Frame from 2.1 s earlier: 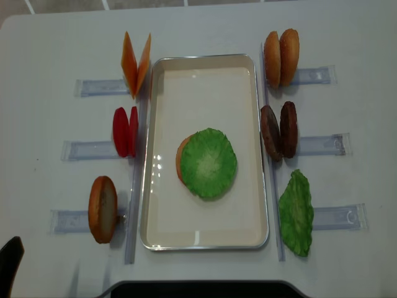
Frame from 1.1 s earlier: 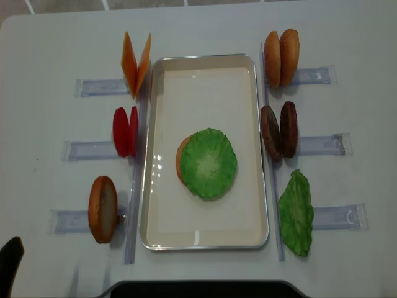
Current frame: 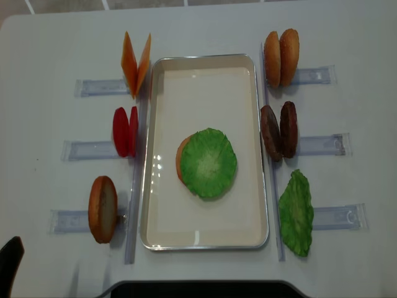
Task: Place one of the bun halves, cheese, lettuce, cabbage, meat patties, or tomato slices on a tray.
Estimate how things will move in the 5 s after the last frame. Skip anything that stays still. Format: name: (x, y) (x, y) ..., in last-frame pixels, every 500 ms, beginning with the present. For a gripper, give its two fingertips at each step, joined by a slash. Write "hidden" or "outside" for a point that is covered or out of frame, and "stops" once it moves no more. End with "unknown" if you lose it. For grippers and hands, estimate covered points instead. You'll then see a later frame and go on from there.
red tomato slice: (133, 132) (133, 132) (133, 132) (133, 132) (133, 132) (133, 132) (133, 132) (133, 132) (133, 132) (132, 132) (141, 115)
black robot gripper: (19, 238)/(0, 239) (18, 235)/(0, 237) (9, 240)/(0, 242) (37, 178)/(5, 181) (64, 113)/(32, 117) (100, 104)/(68, 109) (132, 113)/(101, 117) (141, 116)/(113, 121) (146, 120)/(119, 125) (144, 128)/(124, 132) (144, 115)/(138, 116)

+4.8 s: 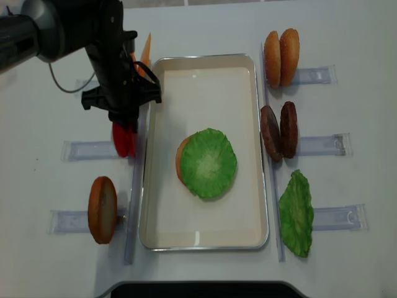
red tomato slice: (131, 132) (165, 85) (212, 77) (230, 129) (221, 138) (215, 149) (210, 156) (208, 151) (208, 148) (208, 152) (205, 157)
black robot gripper: (135, 131)/(128, 132) (166, 85)/(161, 87) (211, 77)/(206, 79) (230, 129)/(225, 130) (222, 139)/(216, 139) (215, 150)/(209, 150) (211, 157)/(205, 157) (209, 153)/(203, 153) (209, 149)/(203, 149) (208, 152)/(202, 152) (207, 159)/(201, 159)

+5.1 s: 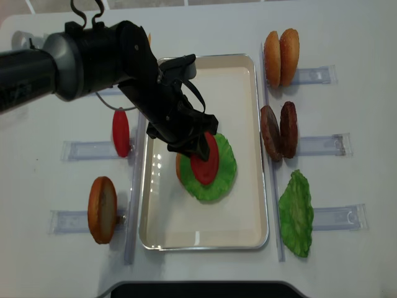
red tomato slice: (205, 158) (198, 163) (195, 165) stops
black robot gripper: (207, 160)/(201, 160) (198, 169)/(183, 167) (177, 150)/(156, 149) (144, 112)/(121, 113) (111, 74)/(86, 77) (67, 66)/(40, 71) (33, 103)/(8, 108) (23, 175)/(5, 179) (13, 246)/(2, 250) (6, 292)/(0, 295) outside

